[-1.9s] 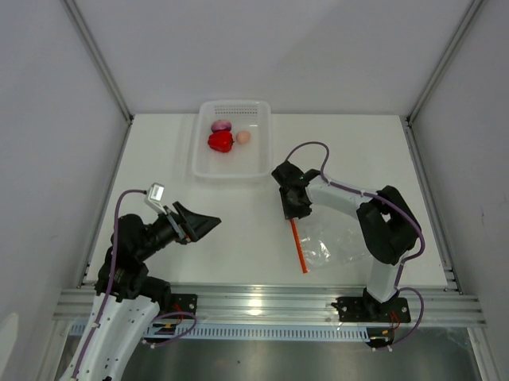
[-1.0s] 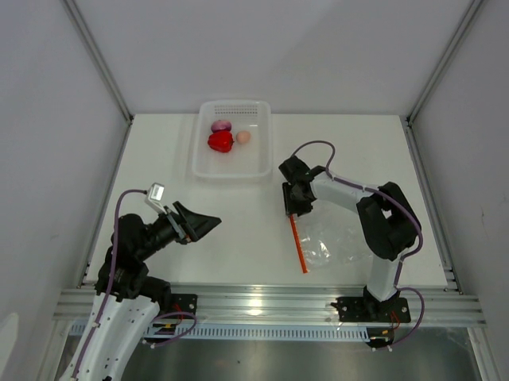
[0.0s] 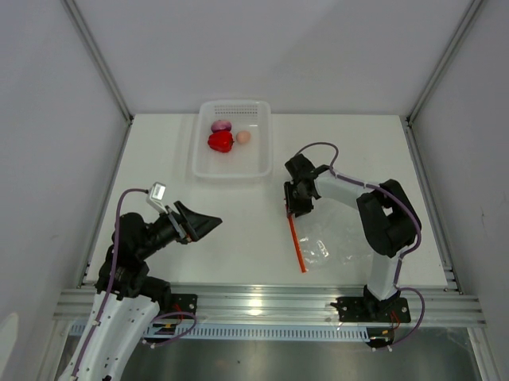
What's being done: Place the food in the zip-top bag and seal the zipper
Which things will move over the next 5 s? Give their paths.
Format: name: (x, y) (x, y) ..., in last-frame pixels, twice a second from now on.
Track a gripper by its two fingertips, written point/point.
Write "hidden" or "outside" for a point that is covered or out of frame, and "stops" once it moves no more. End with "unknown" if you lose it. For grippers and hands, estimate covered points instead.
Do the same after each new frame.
clear zip-top bag with orange zipper: (332, 229) (332, 229) (330, 228) (324, 225) (316, 231) (315, 235) (311, 239) (300, 243) (292, 243) (289, 242) (288, 241)
robot's left gripper: (208, 221)/(220, 218) (208, 221)/(220, 218) (212, 222)/(224, 219) (241, 233)/(252, 234) (261, 241)/(273, 244) (266, 238)/(278, 240) (273, 240)/(277, 240) (271, 240)/(271, 240) stops
robot's right gripper: (288, 216)/(295, 216) (291, 216)/(293, 216) (292, 216)/(292, 216) (286, 204)/(286, 204) (279, 213)/(279, 213) (277, 218)/(277, 218) (277, 218)/(277, 218) (280, 225)/(280, 225) (269, 231)/(276, 230) (269, 238)/(278, 237) (270, 240)/(271, 240)

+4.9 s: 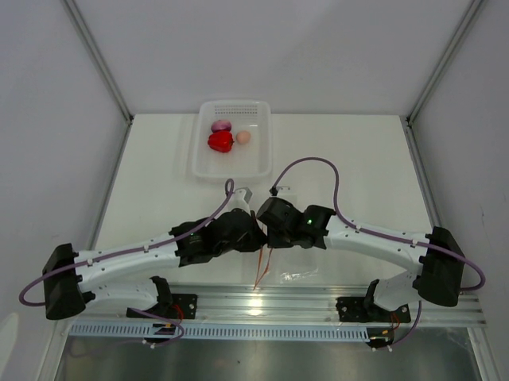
clear zip-top bag with orange zipper: (287, 241) (299, 234) (314, 233) (321, 226) (327, 218) (332, 202) (334, 191) stops
robot's left gripper: (268, 238)/(268, 238) (266, 234)/(266, 234) (273, 233)/(273, 233) (263, 220)/(282, 230) (245, 197)/(268, 205) (233, 145)/(261, 146) (229, 102)/(255, 101) (214, 122)/(237, 118) (216, 139)/(239, 134) (215, 143)/(237, 137) (214, 146)/(236, 141)
robot's right gripper: (269, 241)/(274, 241) (295, 229)/(295, 229) (318, 213)/(318, 213) (318, 207)/(318, 207) (316, 209)/(316, 209) (317, 187)/(317, 187) (317, 180)/(317, 180) (314, 177)/(314, 177) (313, 180)/(313, 180) stops

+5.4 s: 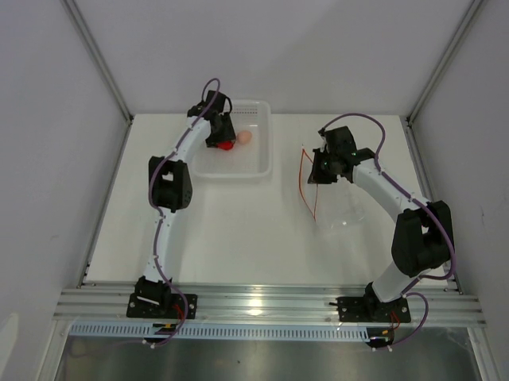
white plastic basket: (232, 140) (232, 143) (231, 147) (232, 156) (233, 163) stops
red bell pepper: (224, 141) (222, 142) (221, 144) hidden hidden (216, 165) stops
purple onion: hidden hidden (230, 132) (232, 146) (234, 154) (234, 155) (234, 156) (235, 157) (236, 161) (235, 164) (237, 165)
brown egg: (244, 137) (245, 138) (246, 138) (249, 146) (251, 151) stops
robot's left gripper: (218, 147)/(232, 143) (226, 155)/(229, 154) (230, 179)/(230, 179) (232, 199)/(232, 199) (231, 162)/(252, 157) (235, 129)/(258, 126) (244, 129)/(262, 129) (248, 140)/(263, 137) (246, 149)/(262, 143) (244, 153)/(259, 148) (250, 153)/(265, 148)

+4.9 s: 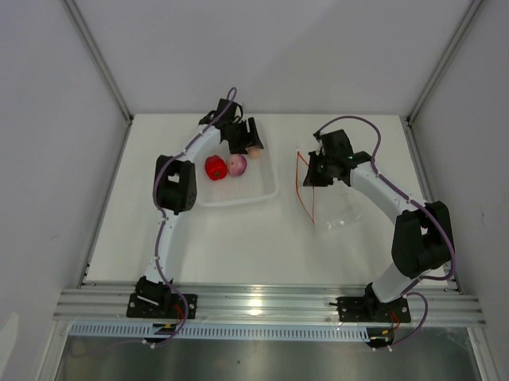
clear zip-top bag with orange zipper: (328, 191) (328, 191) (328, 192) (328, 192) (328, 192) (327, 190) (322, 193) (314, 203) (311, 207) (305, 211) (300, 213)
purple onion: (236, 165) (238, 164) (238, 164) (238, 164) (241, 167) (246, 169) (247, 169) hidden hidden hidden hidden
brown egg: (254, 152) (256, 152) (255, 152) (257, 152) (255, 150) (252, 151) (261, 164) (280, 184) (282, 187) (280, 189) (289, 195)
robot's left gripper: (248, 153)/(263, 148) (250, 153)/(264, 148) (249, 152)/(261, 148) (252, 152)/(261, 150) (250, 154)/(260, 151) (247, 147)/(256, 144) (260, 167)/(269, 166) (276, 184)/(284, 184) (278, 187)/(286, 186) (274, 189)/(283, 188) (278, 194)/(283, 195)
robot's right gripper: (304, 184)/(304, 184) (305, 185)/(305, 185) (305, 185)/(305, 185) (305, 184)/(305, 184) (305, 186)/(305, 186) (306, 186)/(306, 186) (297, 182)/(297, 182) (287, 199)/(287, 199) (284, 198)/(284, 198) (284, 198)/(284, 198) (285, 191)/(285, 191)

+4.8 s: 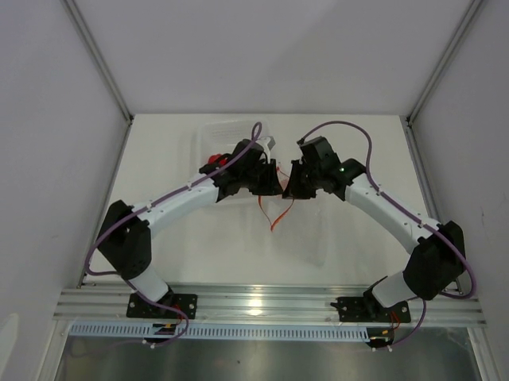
clear zip-top bag with orange zipper: (297, 214) (306, 212) (315, 209) (320, 208) (323, 207) stops
brown egg: (282, 189) (301, 204) (321, 219) (328, 220) (333, 219) (338, 217) (340, 216) stops
robot's left gripper: (277, 191)/(282, 192) (264, 191)/(287, 195) (261, 172)/(282, 179) (249, 169)/(270, 168) (261, 176)/(280, 177) (244, 154)/(268, 152) (239, 156)/(264, 152) (233, 160)/(257, 156) (237, 159)/(259, 155) (240, 176)/(260, 172) (242, 181)/(261, 178)
robot's right gripper: (283, 196)/(283, 196) (291, 192)/(291, 192) (297, 197)/(297, 197) (306, 194)/(306, 194) (305, 196)/(305, 196) (307, 194)/(307, 194) (305, 193)/(305, 193) stops

